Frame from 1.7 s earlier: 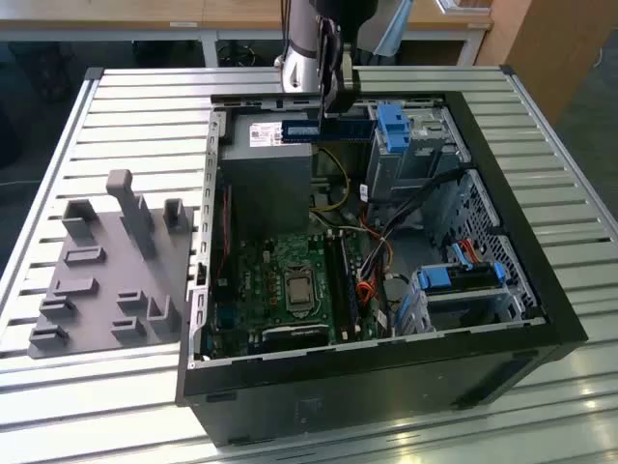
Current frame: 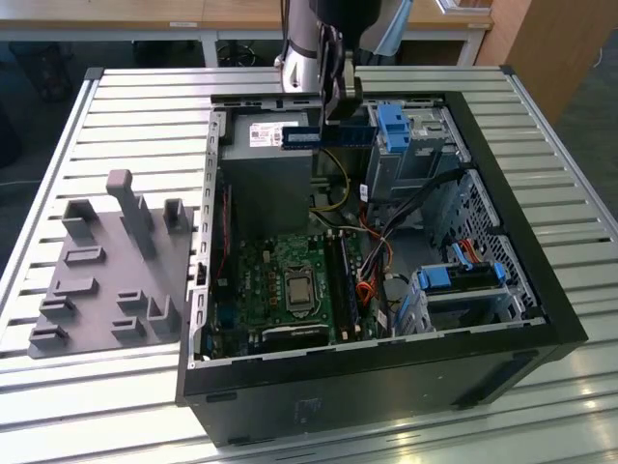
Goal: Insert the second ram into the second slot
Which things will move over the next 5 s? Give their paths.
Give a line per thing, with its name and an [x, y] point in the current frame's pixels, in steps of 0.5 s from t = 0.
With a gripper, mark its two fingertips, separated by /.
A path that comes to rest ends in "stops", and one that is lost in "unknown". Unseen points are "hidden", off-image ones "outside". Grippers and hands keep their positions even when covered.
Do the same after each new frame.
blue RAM stick: [329, 137] [330, 140] [330, 142] [331, 145] [332, 147] [332, 150] [333, 154] [334, 157] [334, 159] stops
black robot gripper: [330, 131]/[329, 127] [331, 134]/[330, 129] [331, 137]/[330, 132] [331, 139]/[330, 134] [332, 142]/[331, 137] [332, 144]/[331, 140] [333, 148]/[332, 143] [334, 151]/[333, 146] [334, 153]/[333, 148] stops

